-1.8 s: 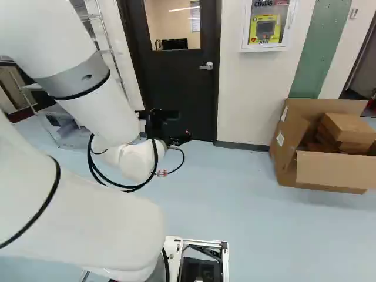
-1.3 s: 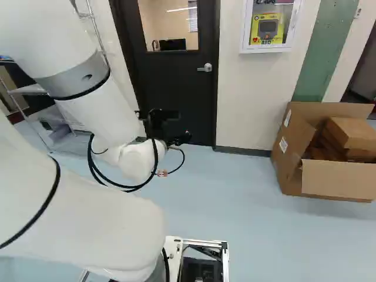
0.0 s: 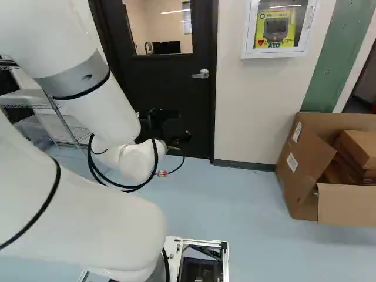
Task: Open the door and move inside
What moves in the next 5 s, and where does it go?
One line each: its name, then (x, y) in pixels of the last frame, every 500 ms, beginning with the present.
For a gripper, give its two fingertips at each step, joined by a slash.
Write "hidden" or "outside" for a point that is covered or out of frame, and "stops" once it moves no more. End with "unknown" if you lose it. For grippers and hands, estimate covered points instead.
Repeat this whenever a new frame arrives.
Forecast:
black door with window: (165, 74) (164, 76) (159, 78) (154, 80) (151, 82) (150, 84) stops
black robot gripper: (190, 136)/(186, 135) (190, 136)/(186, 135) (190, 136)/(186, 135) (190, 136)/(186, 135) (190, 136)/(186, 135) (190, 136)/(186, 135) (190, 136)/(186, 135) (190, 132)/(186, 131) (190, 123)/(185, 122) (190, 114)/(185, 113) (189, 105)/(185, 104)

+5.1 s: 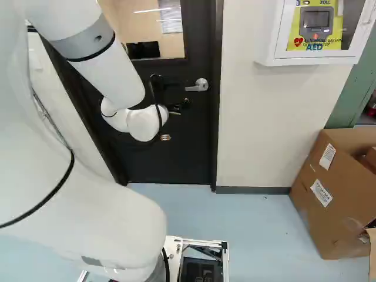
black robot gripper: (189, 103)/(184, 102) (189, 93)/(184, 92) (189, 85)/(184, 84) (189, 83)/(185, 81) (189, 83)/(185, 82) (189, 83)/(185, 82) (189, 88)/(184, 86) (189, 95)/(184, 93) (190, 100)/(186, 99) stops

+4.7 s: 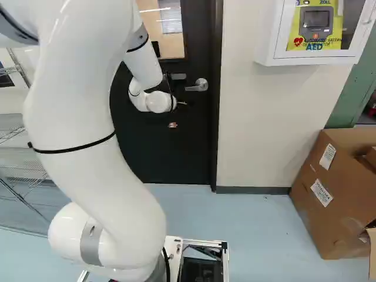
black robot gripper: (192, 103)/(187, 102) (193, 101)/(189, 100) (194, 95)/(190, 94) (195, 88)/(191, 87) (196, 82)/(192, 81) (198, 82)/(194, 80) (198, 86)/(194, 85) (197, 92)/(193, 91) (198, 99)/(194, 98) (198, 102)/(194, 101) (198, 103)/(194, 102)

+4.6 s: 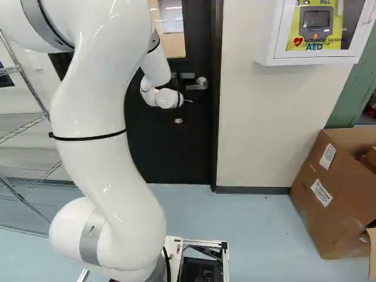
black robot gripper: (198, 102)/(194, 101) (198, 103)/(193, 102) (197, 104)/(193, 102) (196, 104)/(192, 102) (192, 101)/(188, 100) (186, 97)/(183, 95) (184, 95)/(180, 94) (183, 95)/(180, 93) (184, 95)/(180, 94) (184, 97)/(180, 95) (185, 98)/(181, 97)

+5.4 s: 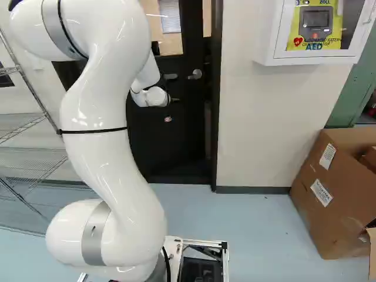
black robot gripper: (186, 99)/(182, 98) (187, 102)/(183, 100) (188, 105)/(184, 103) (189, 107)/(185, 106) stops

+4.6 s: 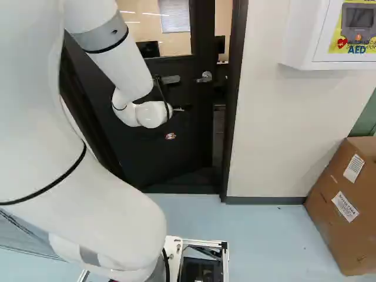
black door with window: (146, 84) (145, 86) (145, 89) (144, 92) (144, 95) (144, 96) (144, 96) (144, 96) (144, 96) (143, 96) (141, 95)
black robot gripper: (191, 108)/(187, 107) (191, 108)/(187, 107) (191, 108)/(187, 107) (191, 108)/(187, 107) (191, 108)/(187, 107) (191, 108)/(187, 107) (191, 108)/(187, 107) (190, 109)/(186, 107) (189, 109)/(184, 108) (186, 109)/(182, 108) (183, 107)/(179, 106)

